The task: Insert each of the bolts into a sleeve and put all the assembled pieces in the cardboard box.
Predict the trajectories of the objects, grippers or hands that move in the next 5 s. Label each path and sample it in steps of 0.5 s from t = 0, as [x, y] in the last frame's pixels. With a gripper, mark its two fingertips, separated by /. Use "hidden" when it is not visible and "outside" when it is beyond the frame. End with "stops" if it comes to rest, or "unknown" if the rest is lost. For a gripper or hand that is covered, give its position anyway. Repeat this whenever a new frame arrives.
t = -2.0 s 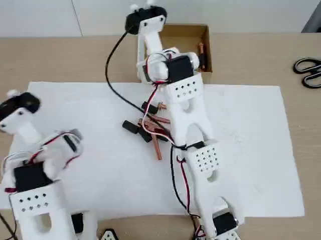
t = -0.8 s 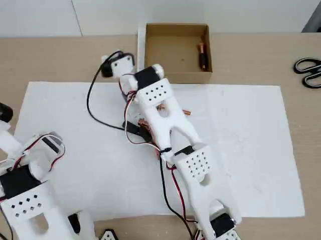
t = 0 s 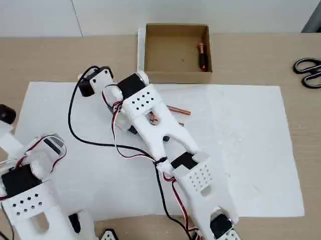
left gripper: [50, 142]/[59, 136] [50, 142]/[59, 136] [50, 142]/[59, 136] [50, 142]/[59, 136] [50, 142]/[59, 136] [74, 134]/[87, 132] [111, 131]/[125, 132] [137, 132]/[152, 134] [146, 135]/[161, 131] [149, 142]/[165, 137] [149, 142]/[164, 137]
right gripper: [124, 127]/[137, 115] [125, 131]/[137, 119] [126, 132]/[134, 121] [127, 131]/[133, 122] [127, 130]/[133, 121] [145, 106]/[153, 99] [159, 99]/[169, 93] [163, 101]/[173, 95] stops

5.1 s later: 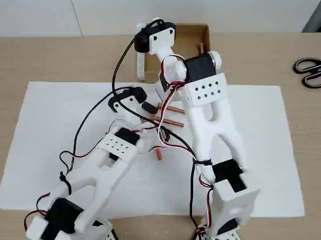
copper bolt: [155, 143] [155, 144] [155, 144] [144, 141] [115, 132] [102, 139] [110, 144] [111, 144] [112, 144] [110, 137] [107, 124]
left gripper: [149, 142]/[164, 137] [151, 141]/[159, 139] [151, 141]/[158, 139] [140, 137]/[147, 136] [111, 127]/[118, 126] [100, 133]/[107, 135] [109, 138]/[116, 141] [110, 138]/[117, 141] [111, 138]/[118, 141] [110, 130]/[116, 133] [107, 117]/[113, 119]
right gripper: [164, 101]/[174, 95] [164, 101]/[174, 95] [164, 101]/[174, 95] [164, 101]/[174, 95] [164, 101]/[174, 95] [164, 101]/[174, 95] [163, 101]/[173, 95] [161, 102]/[171, 96] [159, 103]/[169, 98] [165, 97]/[175, 92] [175, 86]/[187, 81]

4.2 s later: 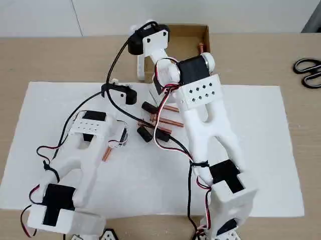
black sleeve: hidden hidden hidden [195, 64] [210, 88] [223, 109] [217, 104] [184, 115] [172, 124] [169, 129] [157, 139]
copper bolt: [112, 145] [109, 132] [106, 119] [103, 106] [96, 92] [89, 79] [89, 76] [148, 67] [156, 66] [149, 89] [128, 109]
left gripper: [111, 139]/[118, 142] [108, 125]/[115, 128] [105, 111]/[112, 114] [102, 97]/[109, 100] [93, 87]/[101, 87] [84, 76]/[93, 75] [85, 73]/[94, 71] [143, 61]/[153, 62] [153, 58]/[164, 61] [144, 84]/[156, 86] [123, 104]/[134, 105]
right gripper: [159, 104]/[169, 98] [169, 93]/[180, 87] [179, 82]/[191, 77] [189, 71]/[203, 66] [201, 91]/[216, 87] [213, 108]/[229, 106] [208, 102]/[224, 101] [176, 115]/[190, 112] [165, 125]/[179, 121] [163, 131]/[176, 126] [151, 140]/[164, 134]

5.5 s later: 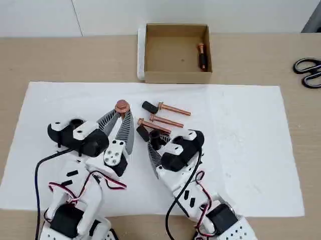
copper bolt: [123, 115] [139, 113] [137, 112] [139, 113] [142, 114] [144, 118] [145, 122] [146, 127] [147, 132] [149, 137] [150, 140]
left gripper: [117, 109]/[129, 110] [135, 107]/[146, 109] [132, 106]/[143, 106] [134, 107]/[146, 107] [137, 109]/[148, 109] [139, 113]/[150, 113] [140, 119]/[151, 119] [140, 124]/[151, 124] [141, 129]/[152, 129] [143, 131]/[158, 133] [138, 129]/[156, 132]

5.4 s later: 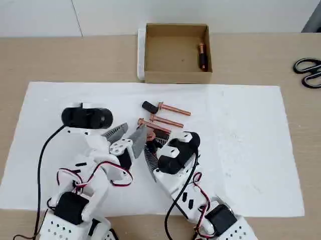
black sleeve: [151, 144] [173, 134] hidden hidden hidden [183, 43] hidden hidden hidden hidden hidden
copper bolt: [150, 140] [172, 129] [209, 107] [232, 94] hidden hidden hidden hidden hidden hidden hidden
left gripper: [126, 124]/[145, 124] [81, 117]/[98, 110] [53, 129]/[70, 120] [35, 138]/[52, 129] [35, 144]/[52, 138] [38, 149]/[53, 145] [38, 149]/[53, 145] [38, 150]/[53, 145] [40, 150]/[56, 145] [43, 149]/[62, 144] [45, 149]/[65, 144]
right gripper: [145, 146]/[158, 139] [166, 134]/[180, 130] [201, 115]/[216, 112] [211, 84]/[226, 81] [188, 51]/[200, 47] [175, 45]/[186, 41] [171, 46]/[182, 42] [176, 51]/[187, 48] [182, 55]/[194, 52] [184, 57]/[198, 54] [177, 64]/[193, 60]

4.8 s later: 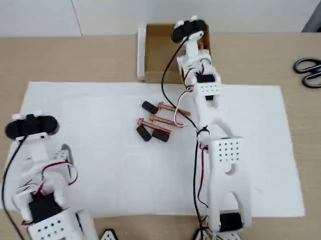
right gripper: [186, 59]/[201, 56] [164, 72]/[181, 66] [143, 85]/[161, 75] [137, 98]/[155, 87] [135, 110]/[152, 100] [140, 119]/[157, 108] [136, 134]/[152, 123] [137, 136]/[153, 125] [138, 137]/[155, 127] [139, 138]/[156, 129] [139, 139]/[152, 130]

